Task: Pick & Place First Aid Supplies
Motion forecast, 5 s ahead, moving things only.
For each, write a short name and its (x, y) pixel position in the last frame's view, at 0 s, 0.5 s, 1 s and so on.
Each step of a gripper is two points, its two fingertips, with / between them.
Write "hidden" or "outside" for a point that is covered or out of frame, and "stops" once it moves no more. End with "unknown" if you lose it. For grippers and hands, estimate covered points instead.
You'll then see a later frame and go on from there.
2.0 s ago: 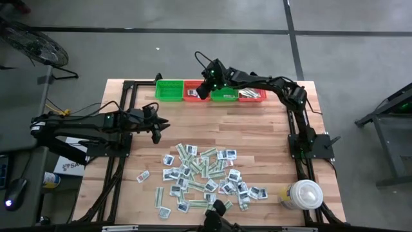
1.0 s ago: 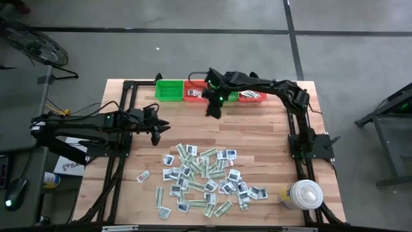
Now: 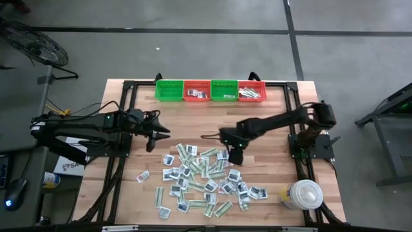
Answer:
white and blue wipe packet: (231, 155) (231, 155) (231, 155) (231, 155) (230, 153) (228, 151) (223, 142) (211, 122) (207, 117) stops
robot's left gripper: (170, 133)/(170, 137) (170, 134)/(170, 138) (170, 134)/(170, 138) (170, 134)/(170, 138) (169, 134)/(169, 138) (170, 134)/(170, 138) (182, 126)/(182, 130) (193, 115)/(194, 119) (202, 107)/(205, 111) (207, 107)/(209, 111) (206, 106)/(208, 110)
robot's right gripper: (234, 153)/(235, 148) (236, 156)/(236, 150) (233, 156)/(232, 151) (233, 158)/(232, 152) (234, 159)/(233, 155) (234, 155)/(234, 155) (225, 137)/(225, 137) (214, 110)/(214, 110) (211, 108)/(211, 108) (210, 110)/(210, 110) (209, 113)/(209, 113)

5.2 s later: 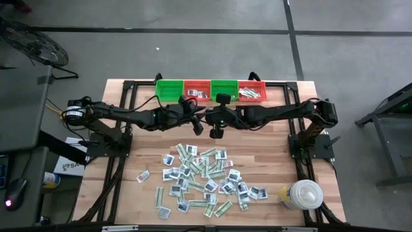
white and blue wipe packet: (204, 117) (203, 116) (203, 109) (196, 99) (182, 89) (172, 84) hidden hidden hidden hidden (165, 93)
robot's left gripper: (206, 108)/(208, 111) (207, 111)/(207, 111) (206, 109)/(206, 109) (196, 94)/(196, 94) (182, 86)/(182, 86) (167, 87)/(167, 87) (169, 92)/(169, 92) (168, 92)/(170, 93) (166, 89)/(170, 91) (166, 84)/(169, 87) (168, 81)/(171, 85)
robot's right gripper: (208, 113)/(208, 113) (207, 114)/(207, 114) (212, 118)/(213, 112) (233, 103)/(237, 94) (237, 91)/(242, 83) (242, 84)/(248, 77) (242, 79)/(248, 72) (241, 78)/(247, 72) (241, 79)/(246, 73) stops

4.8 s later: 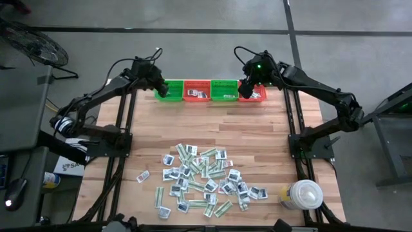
white and blue wipe packet: (168, 160) (168, 160) (168, 160) (168, 160) hidden hidden hidden hidden hidden hidden (168, 93)
robot's left gripper: (165, 80)/(168, 83) (175, 92)/(177, 97) (174, 123)/(176, 129) (163, 140)/(167, 144) (164, 151)/(168, 154) (163, 155)/(167, 158) (164, 157)/(168, 160) (166, 158)/(167, 159) (170, 148)/(170, 148) (170, 120)/(170, 120) (167, 93)/(167, 93)
robot's right gripper: (239, 81)/(245, 74) (238, 92)/(241, 85) (236, 108)/(237, 100) (239, 116)/(240, 107) (248, 116)/(250, 107) (255, 120)/(258, 113) (255, 122)/(258, 114) (255, 122)/(258, 114) (255, 121)/(258, 114) (253, 116)/(256, 108) (253, 100)/(259, 94)

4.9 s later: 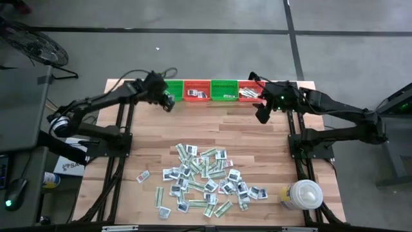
robot's left gripper: (169, 97)/(169, 97) (168, 87)/(168, 87) (170, 88)/(170, 88) (169, 88)/(169, 88) (169, 87)/(170, 88) (170, 83)/(174, 85) (173, 77)/(177, 80) (181, 86)/(184, 90) (184, 114)/(187, 119) (178, 126)/(182, 131) (178, 128)/(181, 134)
robot's right gripper: (253, 104)/(257, 97) (256, 92)/(262, 87) (257, 91)/(263, 86) (257, 92)/(263, 87) (256, 93)/(262, 88) (255, 94)/(261, 89) (254, 97)/(259, 91) (247, 108)/(250, 101) (235, 132)/(235, 124) (229, 150)/(228, 142) (225, 154)/(225, 146)

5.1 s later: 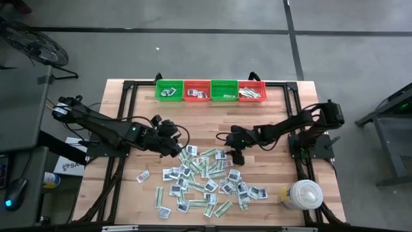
white and blue wipe packet: (221, 155) (220, 152) (221, 150) (226, 142) (227, 126) (225, 112) (224, 99) (223, 95) (218, 98) (216, 97) (215, 94)
robot's left gripper: (178, 128)/(181, 134) (176, 128)/(179, 134) (175, 128)/(178, 133) (173, 124)/(177, 130) (169, 117)/(173, 122) (183, 106)/(187, 111) (204, 97)/(206, 102) (215, 97)/(217, 101) (216, 94)/(218, 98) (217, 96)/(217, 96) (216, 95)/(216, 95)
robot's right gripper: (224, 154)/(224, 146) (223, 154)/(224, 148) (225, 149)/(225, 149) (228, 139)/(228, 139) (232, 124)/(232, 124) (229, 113)/(229, 113) (228, 95)/(228, 95) (228, 94)/(228, 94) (222, 97)/(222, 97) stops

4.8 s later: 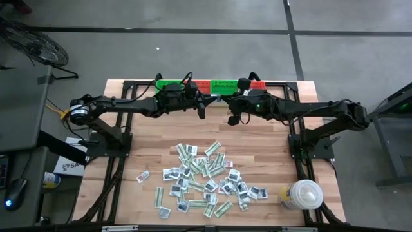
white and blue wipe packet: (216, 97) (212, 90) (197, 84) (195, 86) (193, 90) stops
robot's left gripper: (217, 96)/(217, 96) (211, 87)/(211, 87) (198, 82)/(198, 82) (196, 85)/(196, 85) (195, 85)/(196, 85) (194, 80)/(197, 81) (193, 72)/(196, 74) (198, 83)/(199, 88) (193, 96)/(196, 102) (185, 110)/(188, 116) (185, 121)/(187, 128)
robot's right gripper: (220, 97)/(220, 97) (227, 91)/(231, 81) (240, 76)/(248, 67) (245, 70)/(253, 63) (247, 74)/(254, 68) (246, 75)/(254, 69) (244, 78)/(251, 71) (240, 85)/(245, 77) (234, 99)/(238, 90) (233, 118)/(235, 108) (237, 138)/(240, 129)

